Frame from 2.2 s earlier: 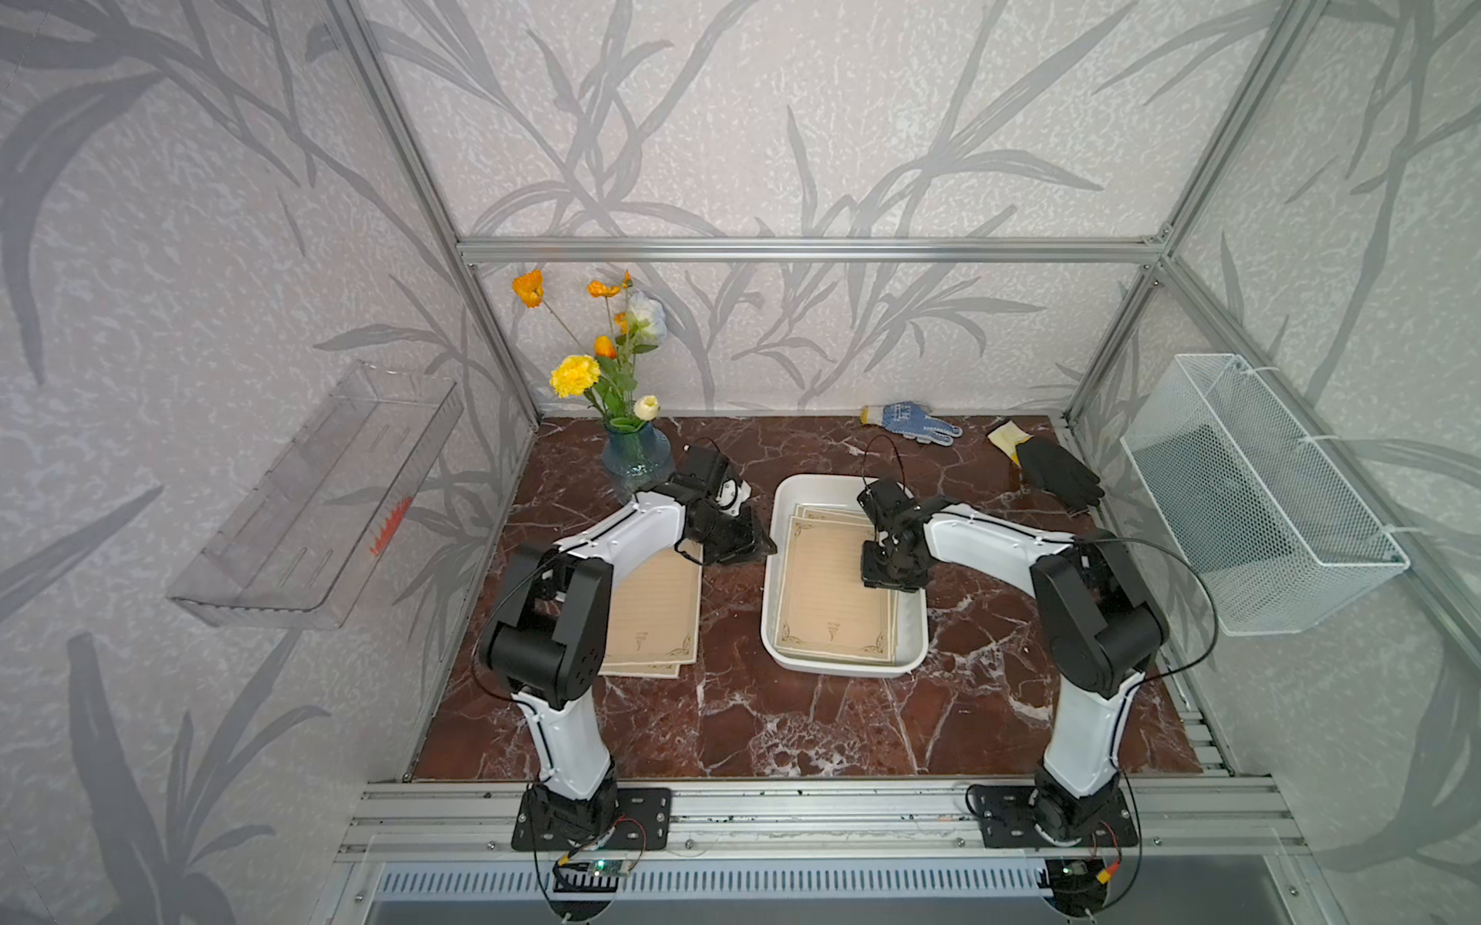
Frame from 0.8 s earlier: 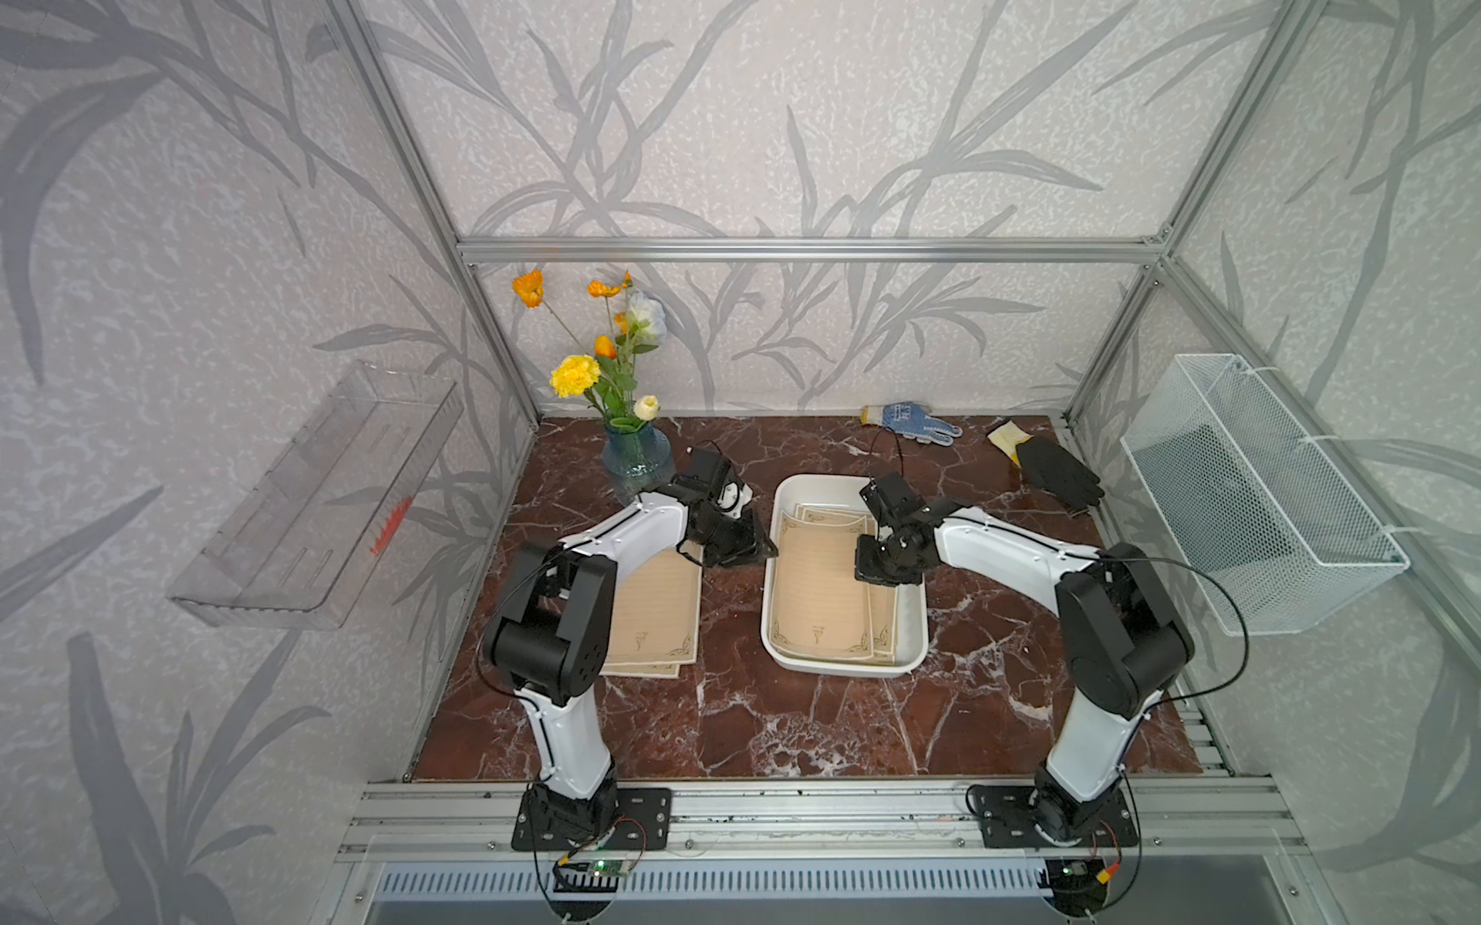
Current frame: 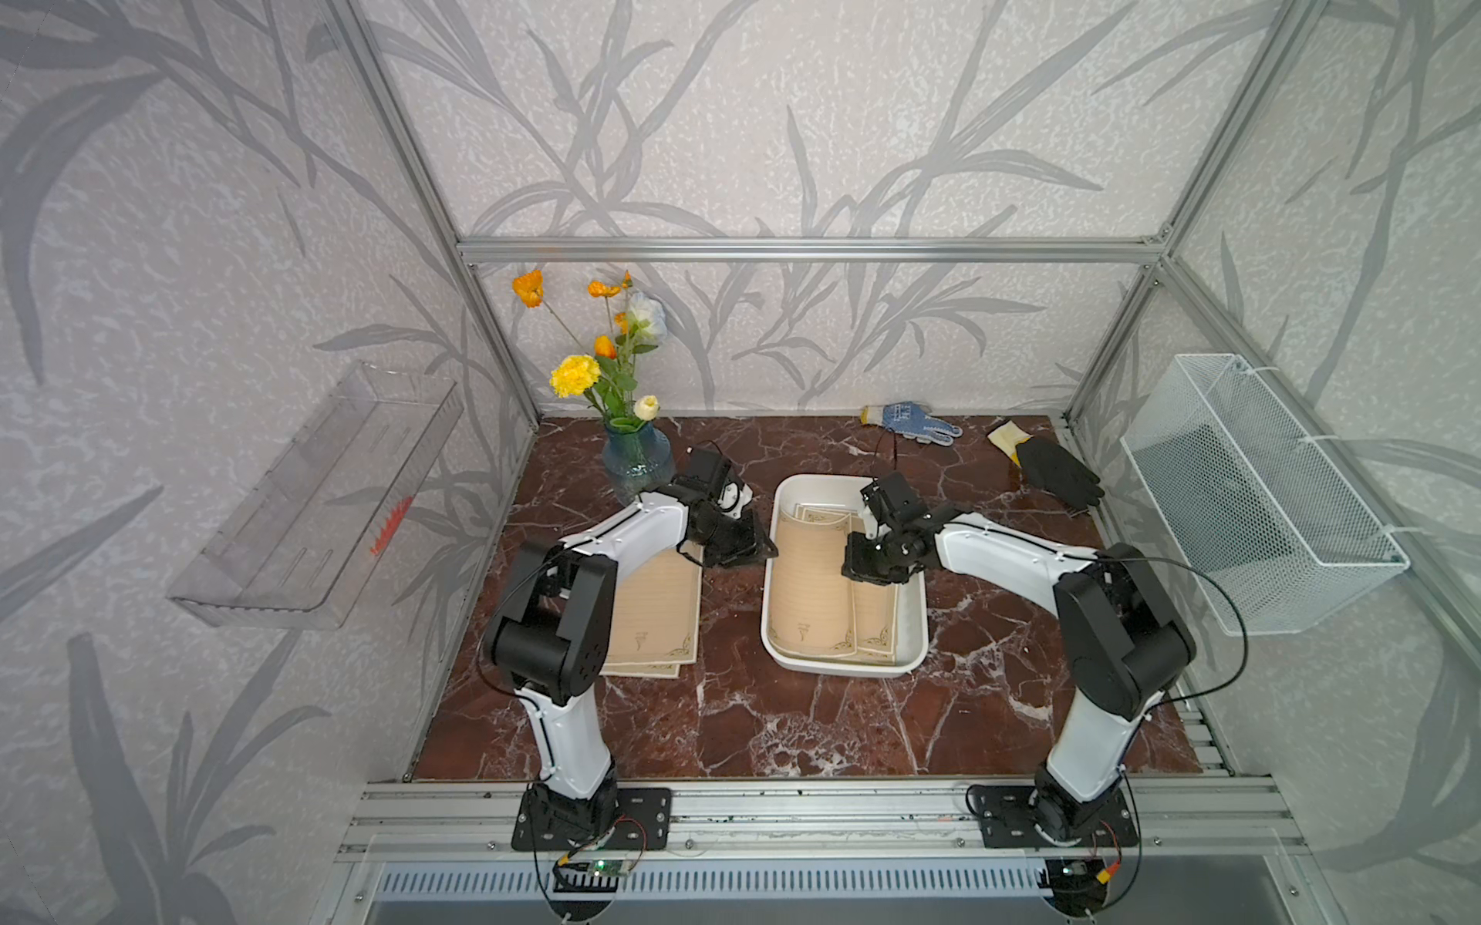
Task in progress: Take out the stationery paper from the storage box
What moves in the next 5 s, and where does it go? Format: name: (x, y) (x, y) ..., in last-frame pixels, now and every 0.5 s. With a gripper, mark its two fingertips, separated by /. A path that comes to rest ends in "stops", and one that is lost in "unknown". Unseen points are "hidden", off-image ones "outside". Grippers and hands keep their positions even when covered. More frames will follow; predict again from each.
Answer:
beige stationery sheet: (812, 583) (810, 583) (813, 583) (820, 579) (847, 546) (867, 480) (861, 477) (856, 474) (853, 476) (855, 490) (858, 488)
robot's left gripper: (763, 560)/(777, 554) (763, 560)/(777, 554) (767, 560)/(774, 557) (759, 556)/(777, 549) (765, 493)/(783, 490) (792, 466)/(804, 472) (797, 475)/(803, 496) (766, 486)/(775, 521) (785, 505)/(784, 543) (787, 517)/(781, 557) (784, 531)/(773, 574)
robot's right gripper: (840, 569)/(849, 571) (843, 578)/(852, 581) (845, 579)/(849, 581) (857, 572)/(857, 572) (876, 526)/(876, 526) (921, 502)/(921, 502) (924, 506)/(924, 506) (954, 497)/(954, 497) stops

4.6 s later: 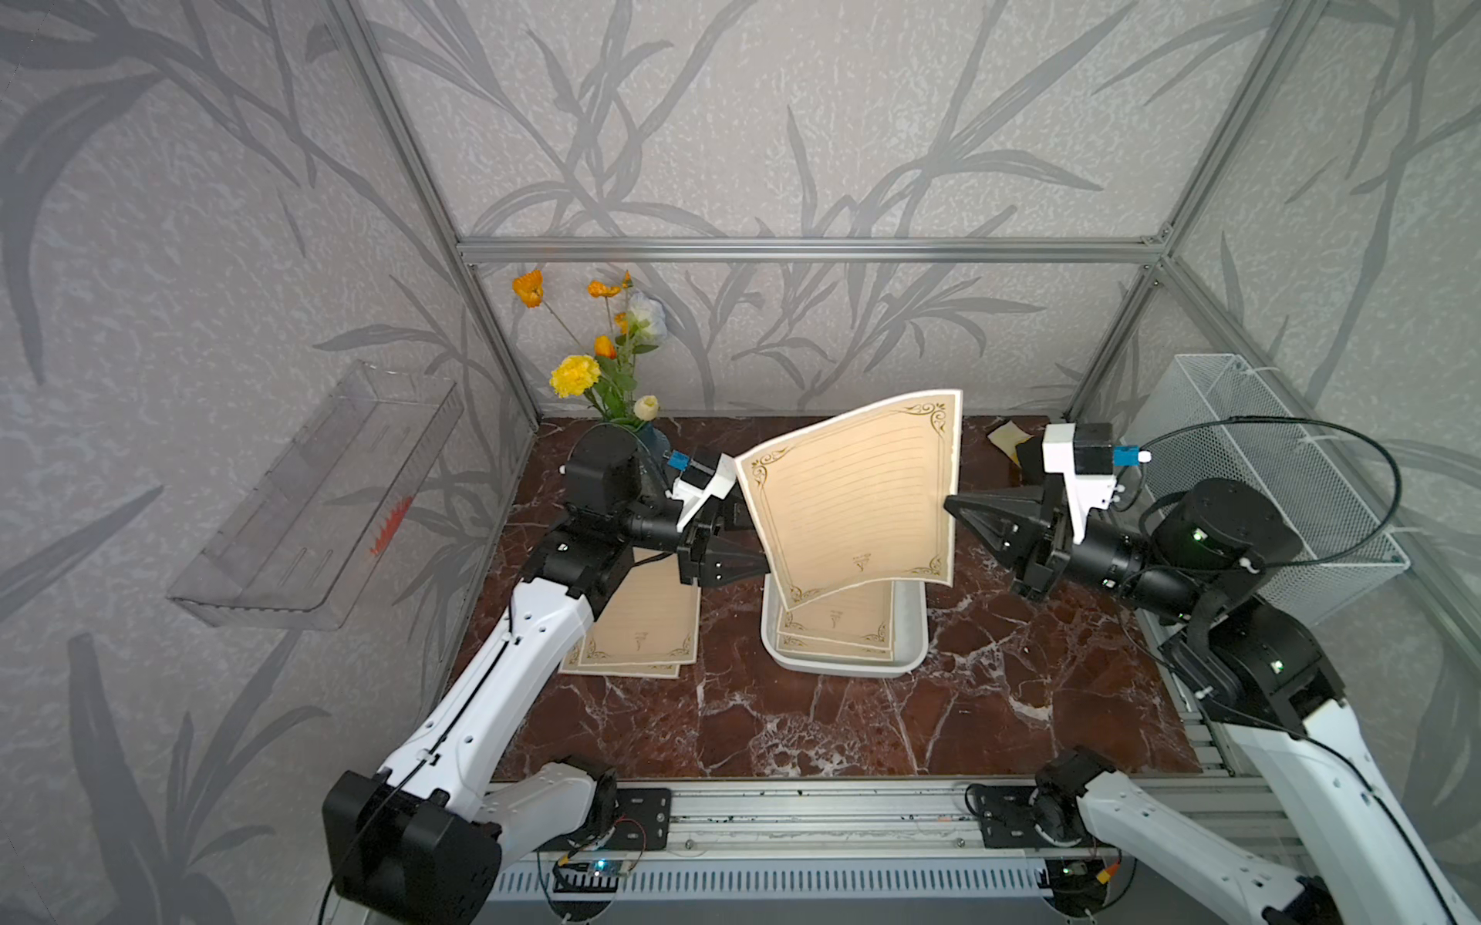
beige stationery sheet: (856, 495) (859, 486) (855, 483) (826, 506) (796, 530) (705, 562) (676, 571) (665, 585) (659, 595) stops
robot's left gripper: (787, 524)/(779, 565) (783, 531)/(772, 574) (797, 525)/(796, 542) (756, 514)/(757, 515) (723, 546)/(724, 548) (676, 538)/(677, 538) (644, 558)/(645, 558) (623, 575)/(624, 574) (610, 598)/(611, 597) (603, 609)/(604, 607) (576, 629)/(607, 601)
robot's right gripper: (951, 504)/(951, 504) (959, 508)/(959, 508) (952, 512)/(952, 512) (910, 506)/(910, 506) (846, 521)/(866, 482) (874, 514)/(903, 471) (872, 519)/(900, 478) (872, 518)/(902, 478) (873, 514)/(906, 476) (870, 515)/(903, 477) (871, 521)/(907, 488)

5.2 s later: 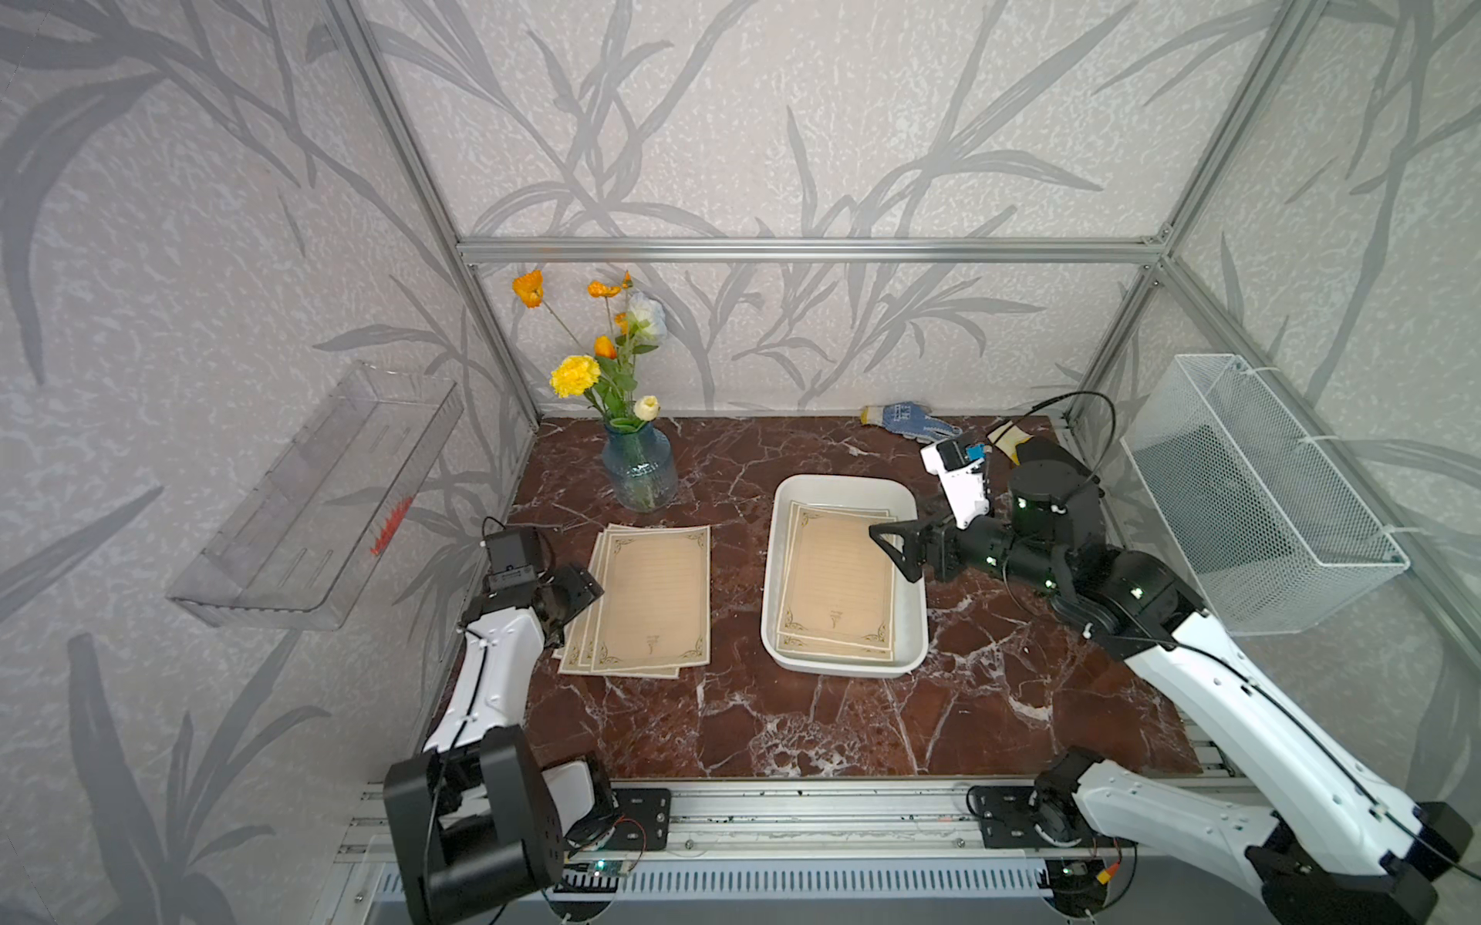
robot's left gripper: (552, 616)/(589, 585) (602, 517)/(645, 509) (711, 504)/(750, 514) (730, 518)/(766, 528) (737, 530)/(771, 536) (747, 533)/(773, 534) (753, 546)/(776, 545) stops
robot's right gripper: (874, 530)/(916, 504) (895, 552)/(944, 544) (887, 568)/(927, 567) (881, 572)/(922, 572) (883, 578)/(913, 578) (878, 580)/(907, 581) (873, 579)/(901, 582) stops

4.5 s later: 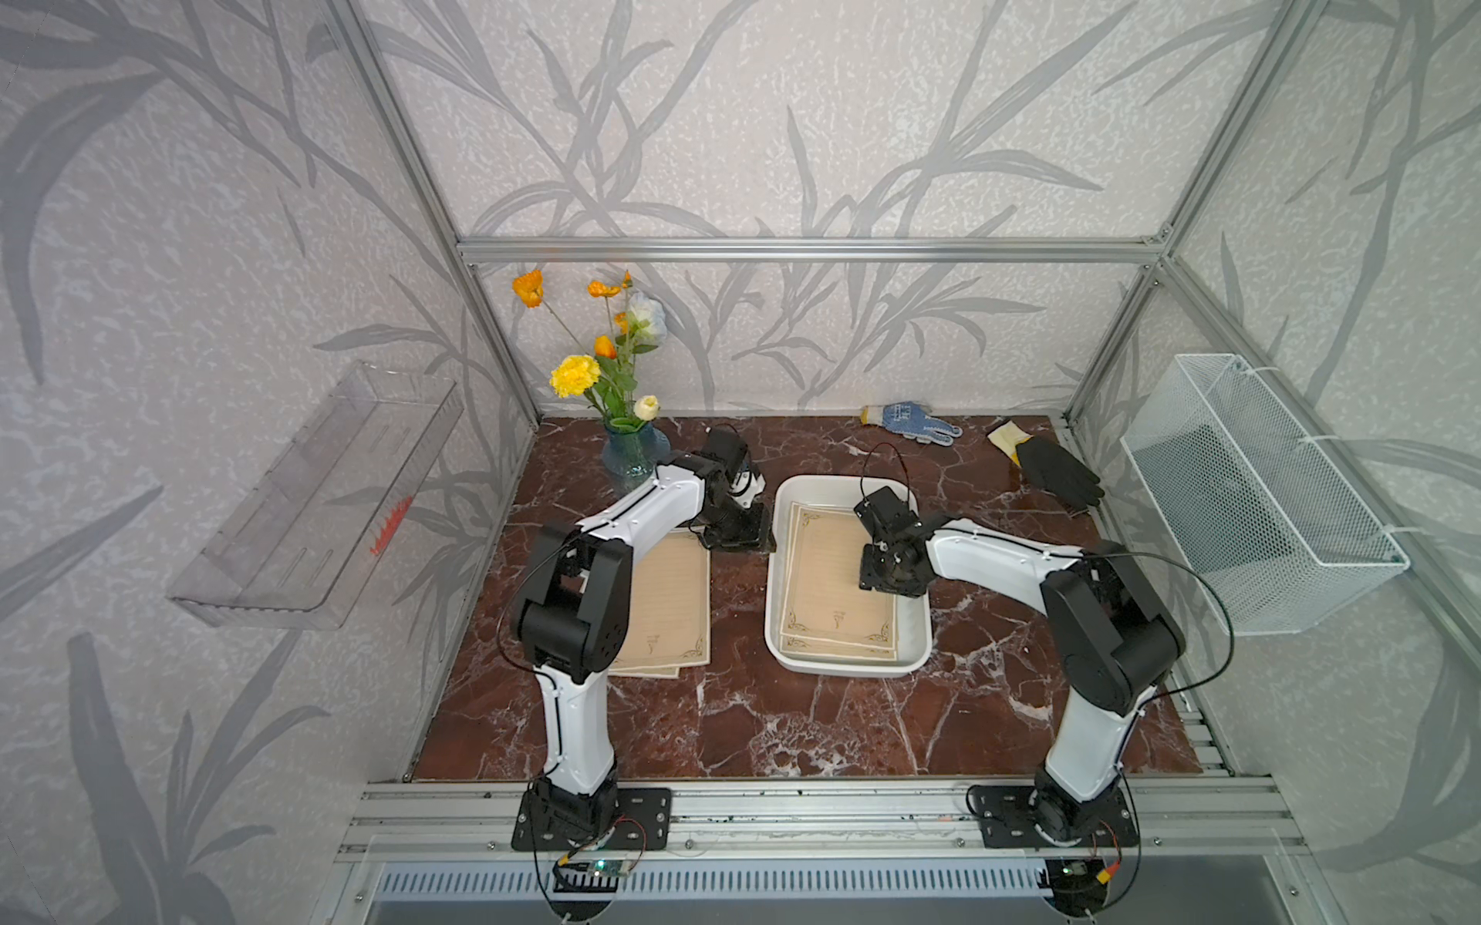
robot's left gripper: (752, 550)/(775, 549) (752, 551)/(775, 550) (758, 551)/(778, 549) (777, 553)/(784, 551) stops

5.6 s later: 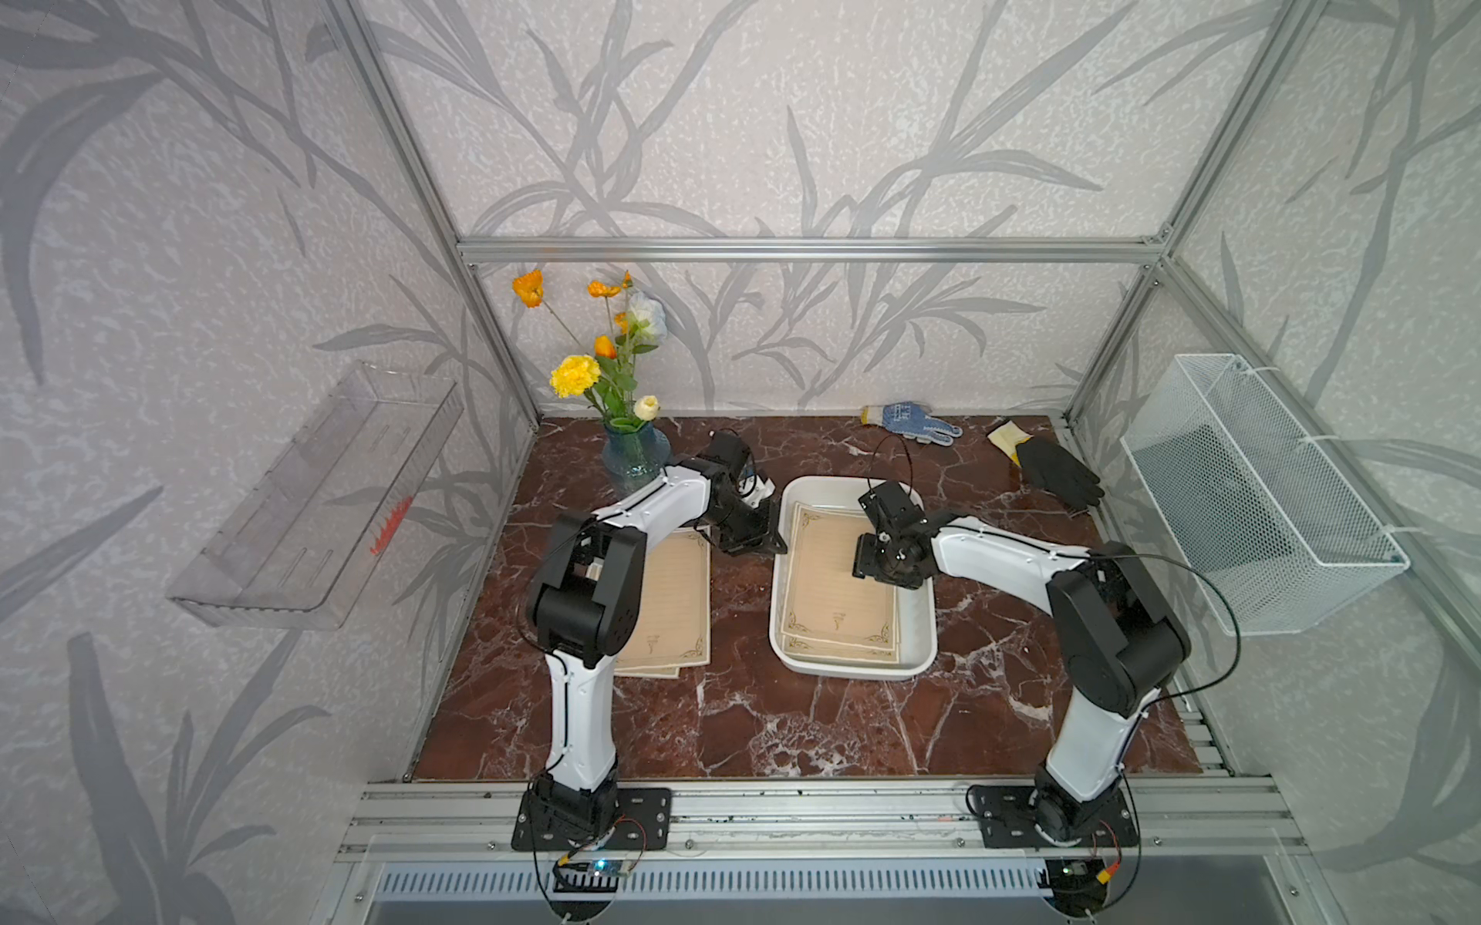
robot's right gripper: (857, 562)/(888, 570) (853, 568)/(889, 574) (861, 570)/(897, 575) (862, 565)/(882, 568) (849, 564)/(885, 570) (865, 577)/(902, 584) (865, 617)/(900, 624) (863, 602)/(881, 606) (864, 597)/(868, 598) (857, 596)/(857, 596) (846, 585)/(855, 587)

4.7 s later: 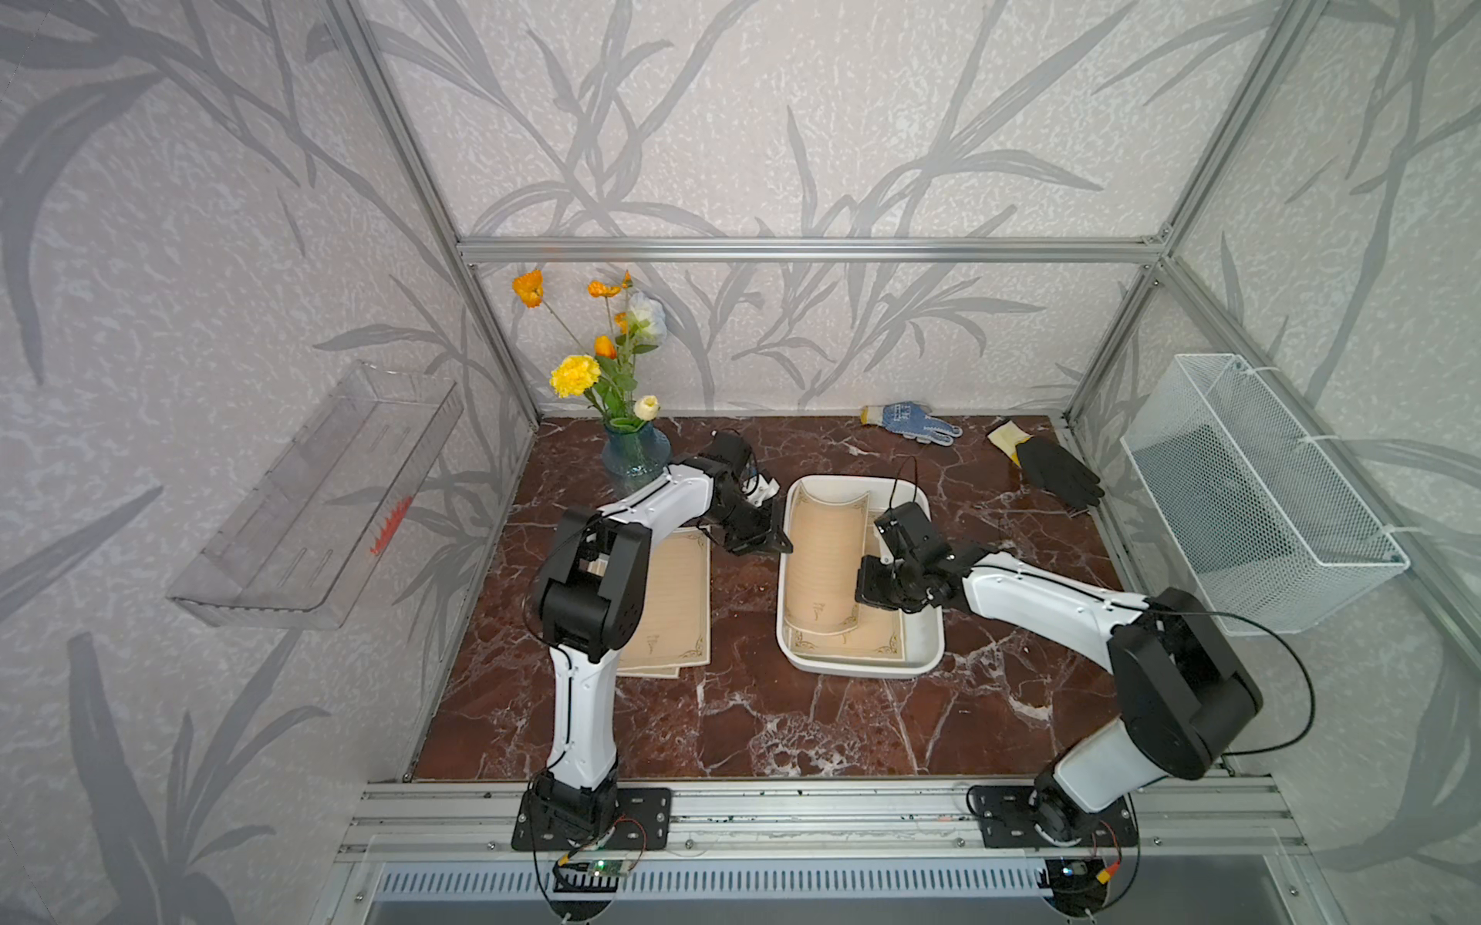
beige stationery sheet: (826, 562) (833, 566) (845, 572) (849, 575) (849, 576) (849, 576) (849, 576) (849, 576) (849, 577) stops
robot's right gripper: (855, 590)/(856, 590) (852, 583)/(859, 586) (875, 590)/(892, 594) (884, 585)/(907, 588) (873, 555)/(901, 558) (874, 537)/(901, 541) (873, 530)/(898, 535) (870, 515)/(896, 519) (869, 520)/(895, 524) (865, 523)/(890, 528) (865, 530)/(882, 535)

